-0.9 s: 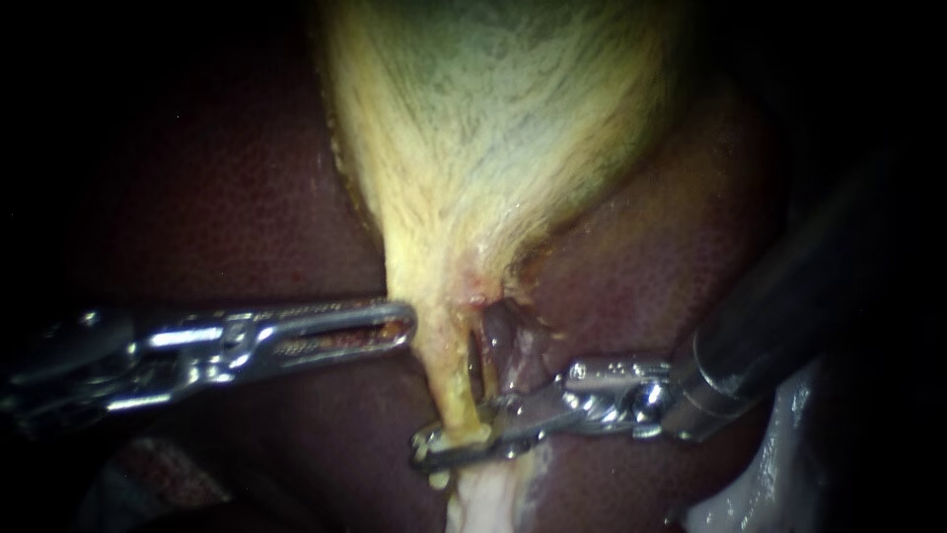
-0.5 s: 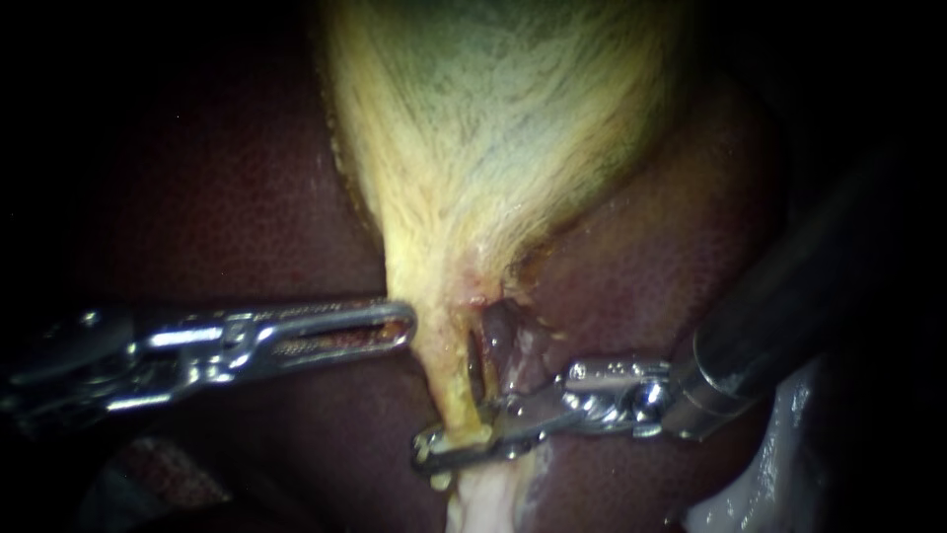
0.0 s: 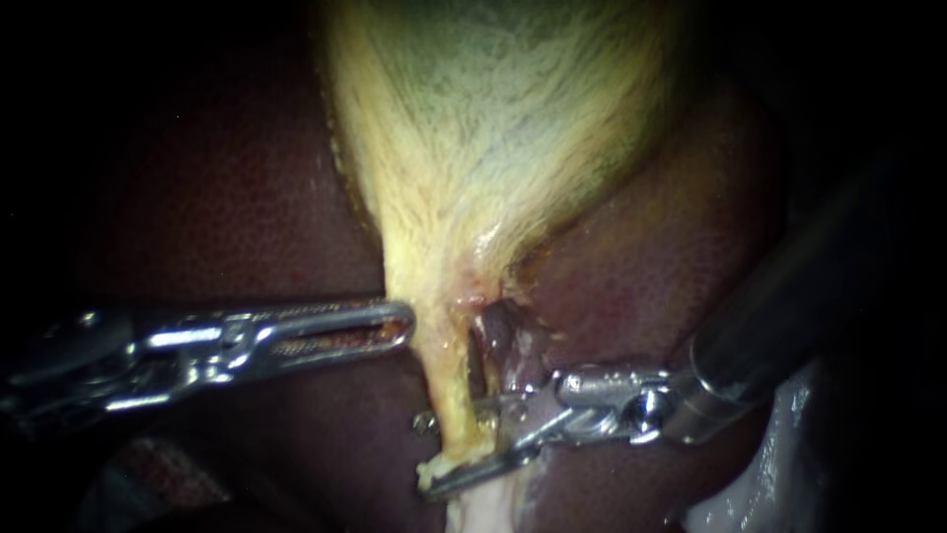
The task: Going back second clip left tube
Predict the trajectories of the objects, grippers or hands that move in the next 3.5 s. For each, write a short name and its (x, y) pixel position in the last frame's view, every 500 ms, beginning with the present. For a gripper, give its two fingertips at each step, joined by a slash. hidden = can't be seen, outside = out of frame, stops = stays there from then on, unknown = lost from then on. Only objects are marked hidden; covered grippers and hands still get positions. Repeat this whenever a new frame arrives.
white surgical clip: (454, 460) (449, 463) (445, 482) (452, 469) (455, 444) (454, 432) stops
left gripper: (414, 315)/(411, 330) (412, 317)/(410, 331) (411, 316)/(410, 330) (410, 314)/(409, 329) (410, 313)/(408, 328) (408, 314)/(407, 329) (410, 314)/(408, 329) (432, 299)/(429, 314)
right gripper: (416, 422)/(423, 493) (407, 412)/(415, 492) (398, 434)/(412, 514) (408, 444)/(430, 527) (448, 399)/(441, 489) (473, 360)/(484, 443) (550, 318)/(564, 409) (564, 311)/(579, 403)

